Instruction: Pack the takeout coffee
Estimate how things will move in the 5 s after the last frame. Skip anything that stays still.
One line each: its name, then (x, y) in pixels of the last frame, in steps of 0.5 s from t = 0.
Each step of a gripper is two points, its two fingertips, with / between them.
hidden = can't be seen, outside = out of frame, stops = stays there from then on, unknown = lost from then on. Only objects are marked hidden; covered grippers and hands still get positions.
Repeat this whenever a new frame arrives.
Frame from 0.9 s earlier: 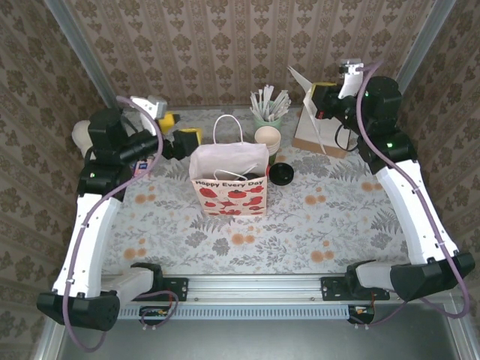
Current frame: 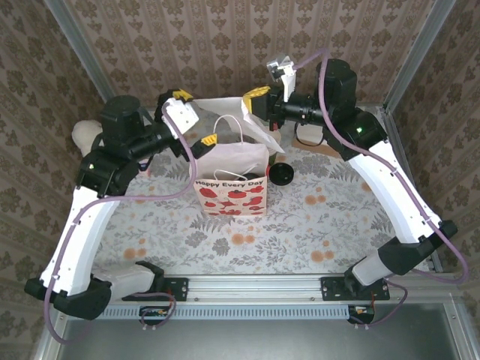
white paper napkin: (241, 119) (239, 125) (215, 130) (215, 136) (215, 142) (221, 147) (227, 156) (230, 168) (227, 174) (224, 181) (223, 183)
robot's left gripper: (193, 100)/(215, 134) (218, 107)/(221, 114) (208, 107)/(208, 108) (204, 122)/(205, 122) (206, 126)/(206, 126) (166, 106)/(193, 124) (122, 131)/(156, 125) (134, 160)/(163, 151) (149, 170)/(176, 159) (157, 175)/(182, 163) (157, 175)/(182, 163)
robot's right gripper: (245, 99)/(245, 98) (238, 106)/(238, 105) (255, 144)/(266, 115) (228, 146)/(235, 110) (220, 137)/(220, 136) (230, 138)/(231, 137) (235, 158)/(235, 157) (235, 170)/(235, 169) (232, 173)/(232, 173) (227, 181)/(229, 179) (224, 179)/(231, 170)

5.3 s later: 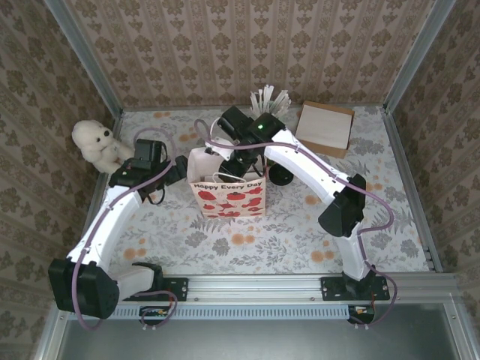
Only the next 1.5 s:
paper bag with red fruit print: (227, 181) (230, 180) (235, 179) (238, 178)
robot's left gripper: (160, 180)/(184, 168) (167, 182)/(192, 171) (176, 184)/(201, 174) (120, 182)/(146, 170)
robot's right gripper: (224, 180)/(227, 176) (224, 169)/(234, 154) (295, 135)/(327, 128) (339, 180)/(365, 187)

